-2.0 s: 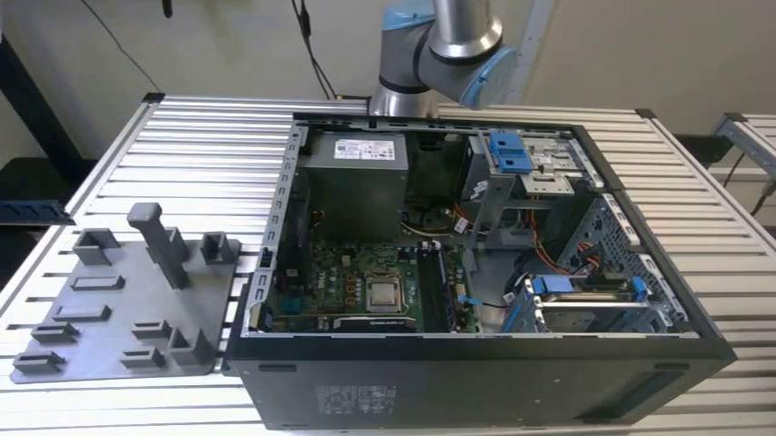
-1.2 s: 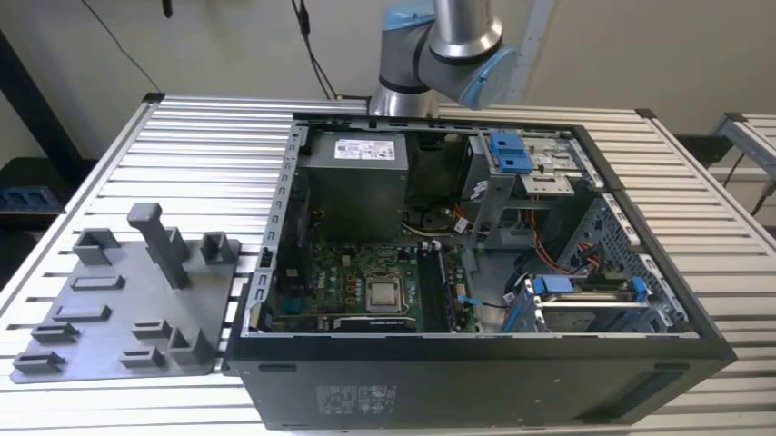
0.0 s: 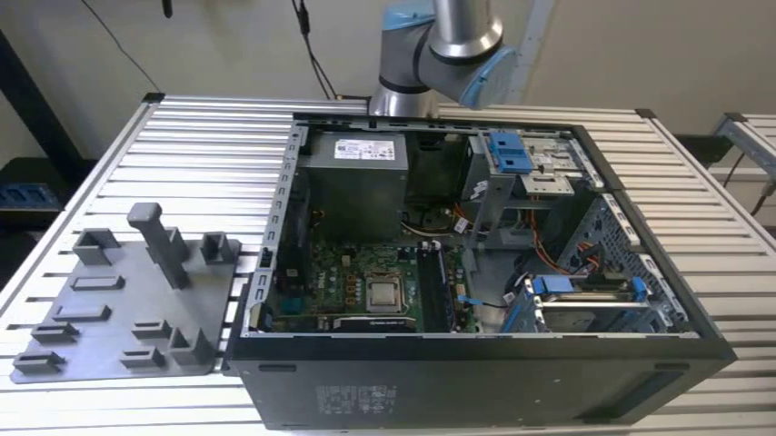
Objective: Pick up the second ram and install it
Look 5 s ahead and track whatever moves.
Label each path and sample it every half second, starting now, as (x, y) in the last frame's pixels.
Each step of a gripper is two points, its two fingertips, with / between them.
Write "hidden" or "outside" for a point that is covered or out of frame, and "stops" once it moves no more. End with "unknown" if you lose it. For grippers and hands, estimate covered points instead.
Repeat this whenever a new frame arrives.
RAM stick: (0, 196) (0, 196) (0, 196) (0, 196) (15, 196) (30, 196) (44, 196) (64, 196) (85, 196) (106, 196) (127, 196)
gripper: outside outside outside outside (6, 199)/(3, 202) (21, 198)/(18, 202) (37, 198)/(34, 202) (55, 198)/(53, 201) (75, 198)/(73, 201) (97, 197)/(95, 201) (120, 197)/(118, 200)

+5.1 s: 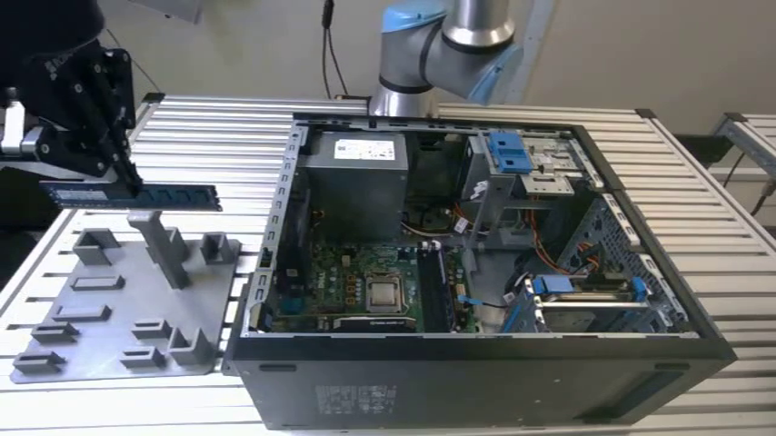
RAM stick: (131, 196) (152, 196) (173, 196) (194, 196) (215, 196) (236, 196) (257, 196) (279, 196) (300, 196) (320, 196) (339, 196)
gripper: (125, 197)/(123, 200) (147, 197)/(145, 200) (167, 196)/(166, 200) (188, 196)/(187, 199) (212, 196)/(211, 199) (233, 195)/(232, 199) (252, 195)/(252, 198) (275, 195)/(275, 198) (296, 195)/(296, 198) (317, 194)/(317, 198) (336, 194)/(336, 197)

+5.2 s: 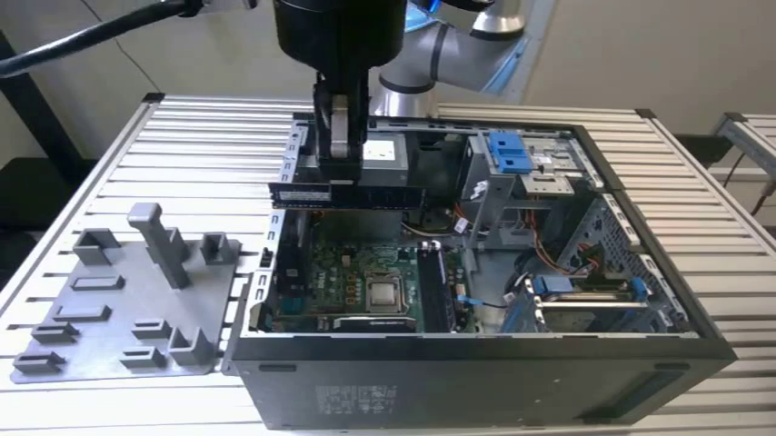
RAM stick: (347, 196) (367, 196) (388, 196) (410, 196) (432, 197) (454, 197) (475, 197) (493, 197) (498, 197) (497, 195) (492, 190)
gripper: (345, 194)/(345, 197) (363, 194)/(364, 197) (383, 193)/(383, 197) (406, 193)/(406, 196) (429, 193)/(429, 196) (451, 192)/(452, 196) (472, 192)/(473, 195) (490, 192)/(491, 195) (493, 192)/(494, 195) (491, 190)/(492, 193) (486, 185)/(487, 188)

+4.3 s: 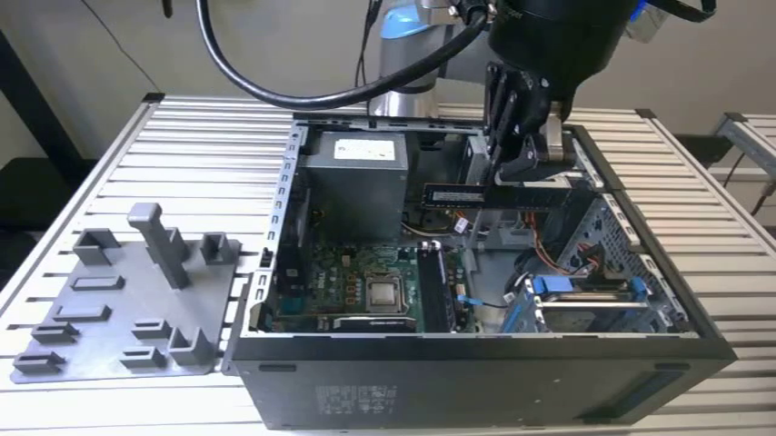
RAM stick: (498, 197) (494, 192) (490, 186) (486, 178) (482, 170) (479, 162) (476, 153) (473, 145) (470, 138) stops
gripper: (493, 192)/(494, 195) (488, 187)/(489, 190) (484, 181)/(485, 184) (480, 173)/(481, 176) (476, 164)/(477, 166) (473, 155)/(474, 157) (469, 146)/(470, 148) (466, 138)/(467, 140) (463, 131)/(464, 133) stops

